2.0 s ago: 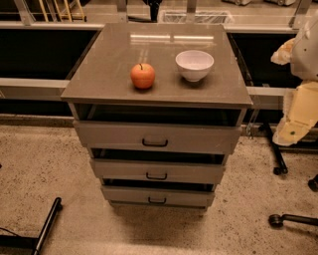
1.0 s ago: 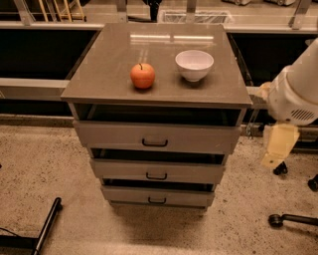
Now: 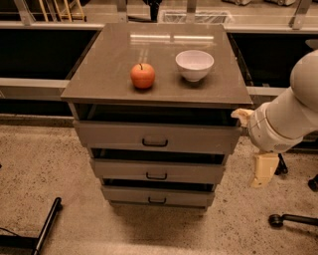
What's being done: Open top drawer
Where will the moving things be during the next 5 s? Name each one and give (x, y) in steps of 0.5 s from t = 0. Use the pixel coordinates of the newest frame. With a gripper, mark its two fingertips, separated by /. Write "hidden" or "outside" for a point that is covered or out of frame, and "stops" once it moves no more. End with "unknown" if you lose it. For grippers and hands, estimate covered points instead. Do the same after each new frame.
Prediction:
white robot gripper with yellow fingers: (232, 115)/(254, 186) (226, 116)/(249, 182) (220, 117)/(243, 178) (218, 117)/(240, 173) (222, 116)/(239, 169) (217, 117)/(231, 168) (216, 118)/(227, 168) (214, 125)/(220, 161) (214, 128)/(218, 155) (214, 126)/(222, 163) (216, 117)/(227, 168)

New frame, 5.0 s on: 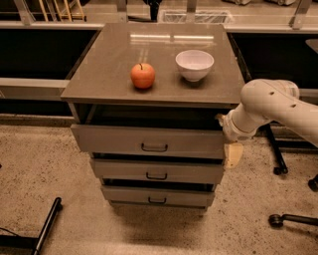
gray top drawer with black handle: (157, 133) (157, 135) (156, 137) (156, 139) (156, 141) (156, 142) (156, 142) (155, 143) (155, 145) (154, 153) (153, 160)
white robot gripper with yellow fingers: (216, 117)/(227, 168) (213, 125)/(223, 166) (210, 133)/(219, 164) (207, 140)/(216, 166) (204, 144)/(216, 175) (201, 144)/(218, 183) (200, 135)/(226, 187) (197, 143)/(222, 190) (196, 151)/(214, 192) (195, 160)/(215, 197) (195, 169)/(216, 202)

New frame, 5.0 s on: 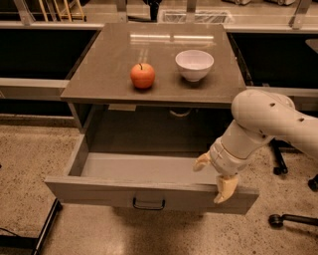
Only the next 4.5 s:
white robot gripper with yellow fingers: (195, 169)/(216, 202) (190, 161)/(213, 195) (187, 156)/(194, 165) (186, 151)/(189, 153) (187, 153)/(190, 155) (190, 162)/(193, 165) (194, 178)/(198, 180) (196, 184)/(199, 186) stops

